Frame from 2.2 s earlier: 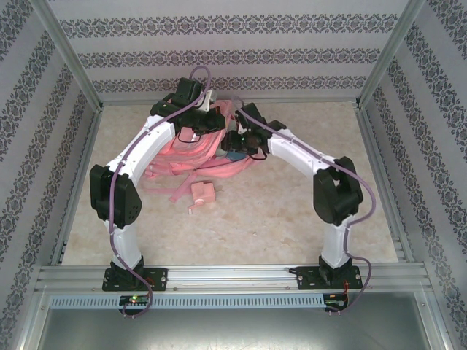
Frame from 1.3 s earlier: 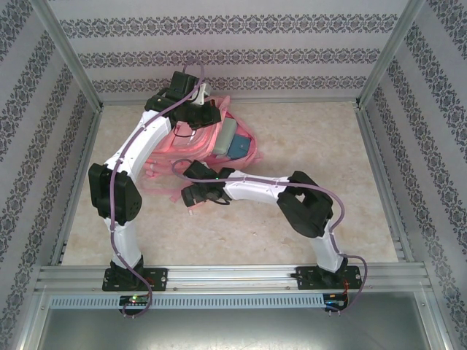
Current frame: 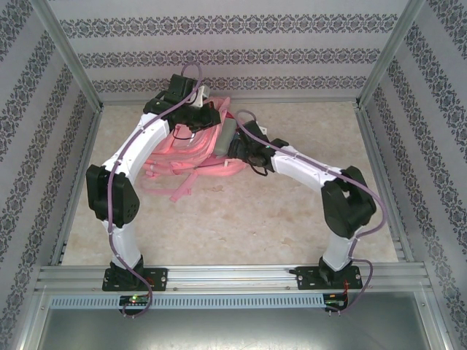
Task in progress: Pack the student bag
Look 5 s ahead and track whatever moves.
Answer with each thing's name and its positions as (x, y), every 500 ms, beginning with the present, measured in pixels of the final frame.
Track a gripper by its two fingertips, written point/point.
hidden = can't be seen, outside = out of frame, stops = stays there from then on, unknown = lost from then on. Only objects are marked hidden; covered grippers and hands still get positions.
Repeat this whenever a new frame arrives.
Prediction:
pink backpack: (198, 140) (196, 140) (194, 140) (193, 139) (191, 139) (189, 139) stops
robot's left gripper: (220, 121)/(220, 121) (220, 121)/(220, 121) (219, 121)/(220, 120) (219, 121)/(220, 120) (216, 123)/(217, 122) (215, 125)/(218, 124) (197, 134)/(206, 130) (159, 177)/(165, 169) (165, 172)/(170, 164) (164, 167)/(169, 158) (167, 162)/(168, 160)
robot's right gripper: (235, 150)/(254, 155) (211, 145)/(229, 151) (211, 149)/(231, 156) (218, 150)/(224, 153) (207, 150)/(213, 152) (218, 150)/(231, 155) (230, 157)/(244, 160) (201, 169)/(215, 167) (194, 174)/(208, 171) (194, 174)/(208, 171) (181, 186)/(192, 183)

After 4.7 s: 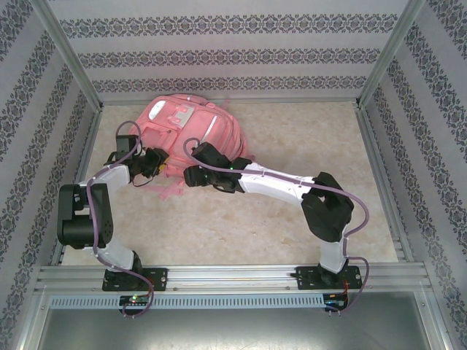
pink backpack: (188, 136) (188, 136) (188, 136) (188, 136) (188, 136) (188, 136) (188, 136) (186, 137) (184, 139) (180, 140) (177, 143)
robot's left gripper: (166, 163)/(169, 157) (167, 162)/(168, 160) (167, 160)/(168, 159) (167, 161)/(168, 160) (167, 161)/(168, 160) (167, 162)/(168, 160) (167, 162)/(168, 161) (159, 165)/(160, 164) (159, 170)/(165, 159) (181, 189)/(189, 177) (179, 184)/(179, 184)
robot's right gripper: (189, 176)/(203, 173) (180, 190)/(191, 187) (177, 182)/(188, 181) (183, 181)/(190, 181) (184, 181)/(191, 181) (186, 183)/(191, 182) (191, 184)/(191, 184) (212, 184)/(212, 184) (211, 185)/(211, 185) (199, 191)/(199, 191) (206, 189)/(206, 189)

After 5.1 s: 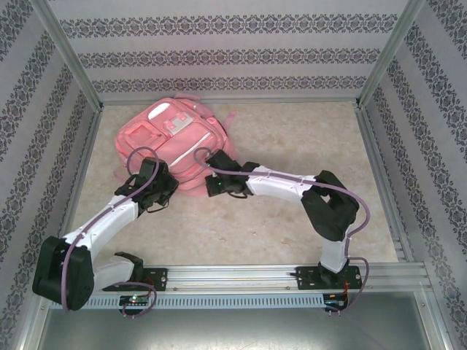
pink backpack: (175, 144) (169, 151) (166, 155) (164, 158) (161, 162) (159, 164) (162, 163) (200, 157) (228, 158) stops
robot's left gripper: (174, 185)/(174, 184) (145, 185)/(146, 185) (151, 202)/(157, 191) (176, 203)/(182, 187) (176, 194)/(177, 193) (152, 203)/(153, 202) (153, 204)/(153, 203) (186, 191)/(186, 191) (209, 196)/(219, 190) (167, 162)/(193, 153) (119, 168)/(145, 160)
robot's right gripper: (213, 184)/(213, 184) (213, 182)/(213, 182) (195, 195)/(195, 195) (196, 196)/(196, 196) (197, 194)/(197, 194) (218, 168)/(218, 168) (214, 156)/(214, 156) (261, 158)/(261, 158) (281, 159)/(287, 160) (286, 145)/(312, 149) (303, 160)/(331, 161)

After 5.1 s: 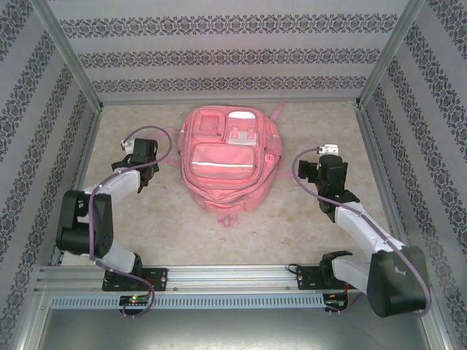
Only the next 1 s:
robot's left gripper: (120, 168)/(145, 162) (134, 169)/(159, 167) (140, 166)/(164, 166)

